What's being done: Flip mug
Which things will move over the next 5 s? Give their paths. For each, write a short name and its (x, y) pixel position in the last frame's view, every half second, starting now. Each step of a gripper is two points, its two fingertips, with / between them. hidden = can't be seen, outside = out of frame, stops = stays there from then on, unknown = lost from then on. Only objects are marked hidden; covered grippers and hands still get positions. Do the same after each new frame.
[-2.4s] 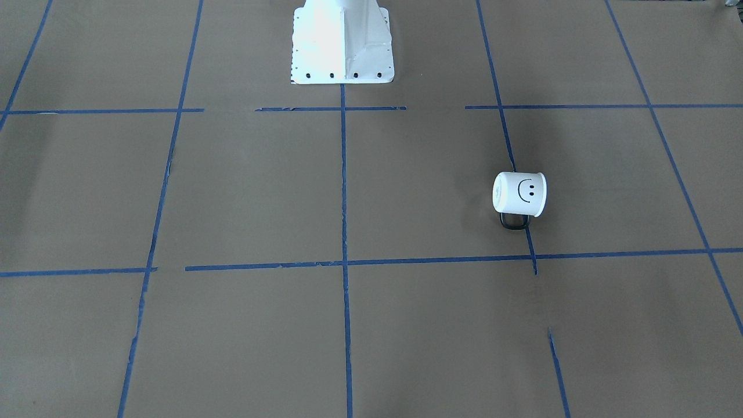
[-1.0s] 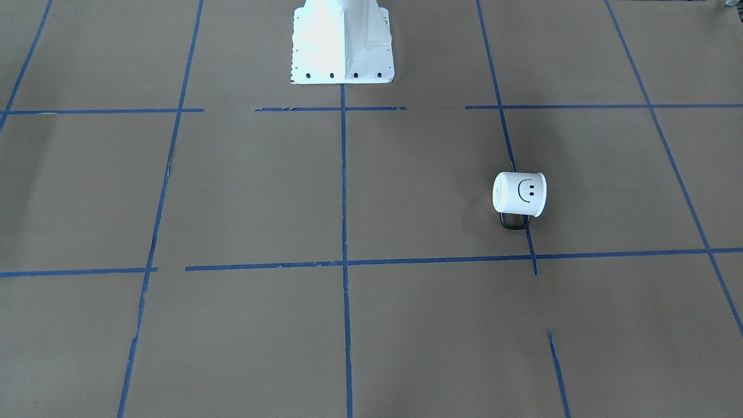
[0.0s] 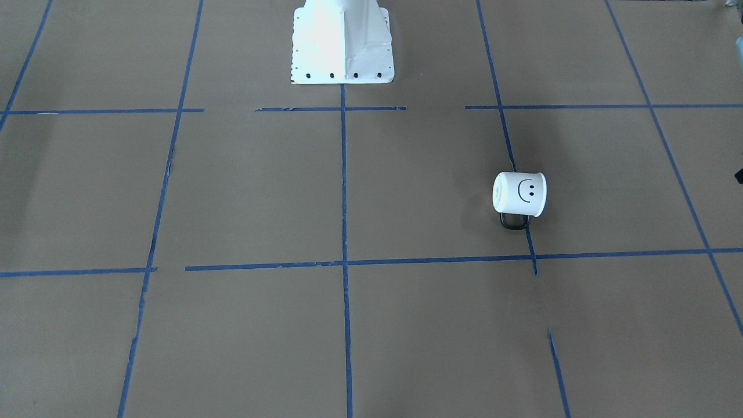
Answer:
robot's left gripper: outside/(738, 180) (710, 187)/(677, 184) (643, 186)/(621, 186) (610, 191)/(597, 186) (573, 197)/(561, 185) (550, 195)/(538, 185) (537, 201)/(527, 194) (533, 202)/(525, 196) (531, 201)/(524, 196) (527, 193)/(521, 188) (523, 190)/(518, 187)

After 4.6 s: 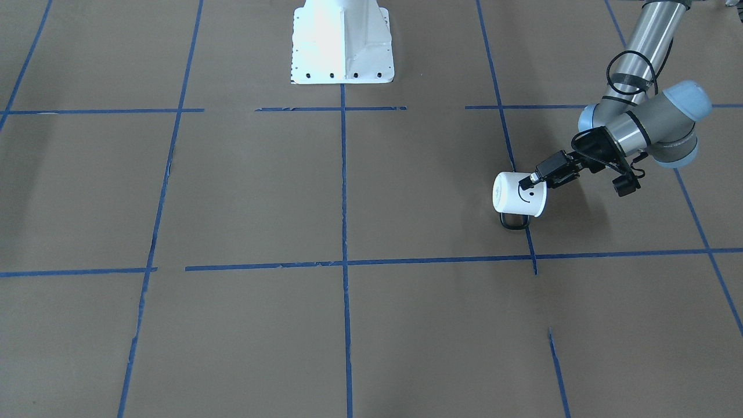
white smiley mug with black handle: (519, 196) (517, 193) (510, 191) (491, 192) (471, 193) (425, 207) (380, 222) (356, 217) (349, 207) (344, 197) (342, 190)
robot's left gripper: (527, 192)/(520, 187) (522, 190)/(518, 187) (515, 182)/(513, 180) (507, 173)/(506, 173) (476, 182)/(476, 182) (425, 203)/(423, 204) (372, 216)/(370, 218) (341, 216)/(339, 218) (337, 209)/(335, 211) (332, 201)/(330, 203) (330, 197)/(328, 199)

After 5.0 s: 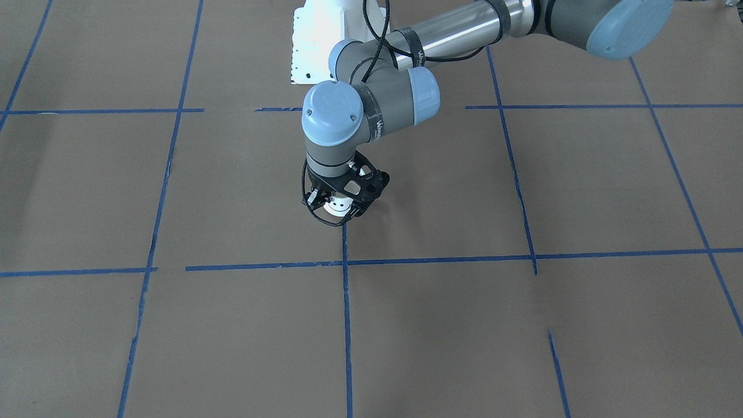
robot's left gripper: (330, 197)/(328, 199) (335, 192)/(326, 202) (366, 173)/(332, 199) (469, 177)/(423, 188) (598, 198)/(542, 195) outside/(724, 188) outside outside outside outside outside

